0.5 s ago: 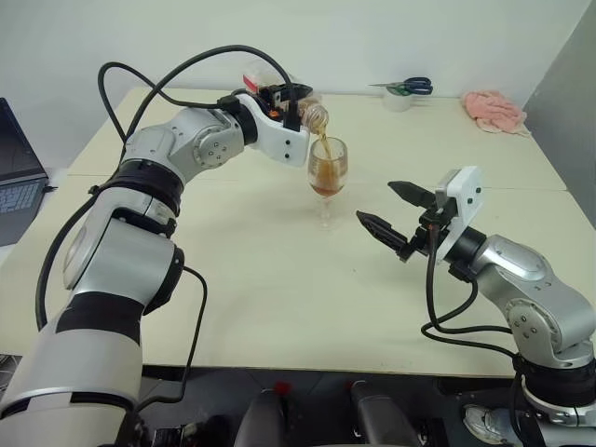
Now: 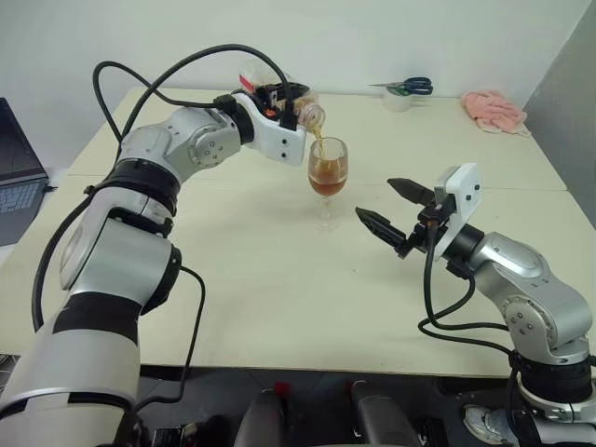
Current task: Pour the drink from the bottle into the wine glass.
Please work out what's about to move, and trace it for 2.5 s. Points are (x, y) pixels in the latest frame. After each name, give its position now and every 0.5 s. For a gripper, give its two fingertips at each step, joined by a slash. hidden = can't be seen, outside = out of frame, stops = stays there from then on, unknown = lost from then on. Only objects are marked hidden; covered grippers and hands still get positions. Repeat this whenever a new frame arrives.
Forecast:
clear plastic bottle with red label: (276, 93) (277, 94) (240, 97) (221, 125) (206, 160) (197, 181)
left gripper: (309, 88)/(297, 114) (310, 89)/(298, 115) (261, 88)/(228, 90) (239, 120)/(201, 119) (224, 162)/(183, 161) (209, 192)/(163, 192)
right gripper: (356, 208)/(387, 181) (357, 207)/(388, 179) (340, 168)/(373, 131) (322, 170)/(351, 129) (303, 183)/(328, 139) (299, 190)/(321, 143)

